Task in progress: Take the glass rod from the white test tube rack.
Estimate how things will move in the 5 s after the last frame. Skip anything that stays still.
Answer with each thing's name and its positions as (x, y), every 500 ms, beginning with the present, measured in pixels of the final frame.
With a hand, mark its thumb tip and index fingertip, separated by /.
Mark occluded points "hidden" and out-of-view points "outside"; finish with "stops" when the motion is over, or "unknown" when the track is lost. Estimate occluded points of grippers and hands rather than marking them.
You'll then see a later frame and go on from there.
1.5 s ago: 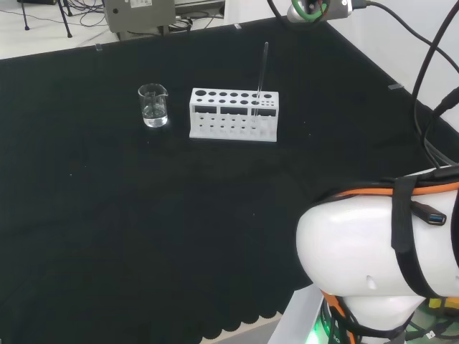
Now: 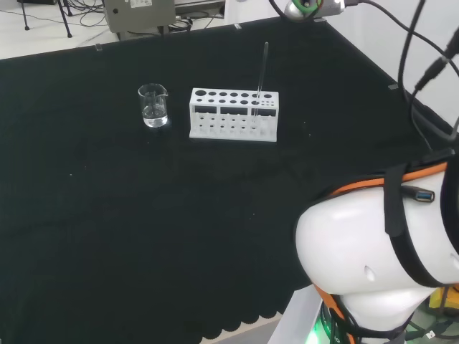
white robot hand: outside outside outside outside (256, 4)/(248, 3) (259, 19)/(252, 19) (260, 29)/(253, 27) (260, 39)/(253, 37) (263, 47)/(255, 44) (263, 56)/(255, 54) (263, 60)/(256, 57)

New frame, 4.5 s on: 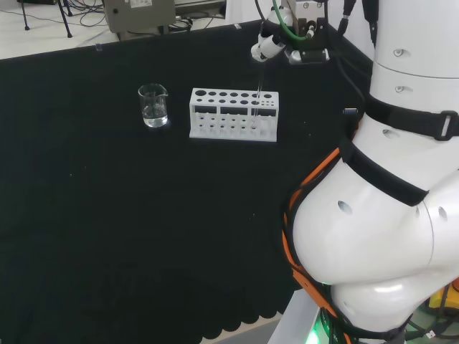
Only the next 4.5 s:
clear glass rod: (260, 85) (260, 85) (260, 85) (260, 85) (260, 85) (258, 85) (258, 84) (259, 76) (258, 65) (254, 50)
white robot hand: (263, 56)/(255, 54) (263, 60)/(256, 57) (264, 62)/(257, 59) (262, 63)/(255, 60) (267, 66)/(260, 63) (263, 64)/(257, 62) (262, 63)/(256, 60) (260, 55)/(253, 53) (256, 40)/(249, 39) (250, 25)/(243, 24)

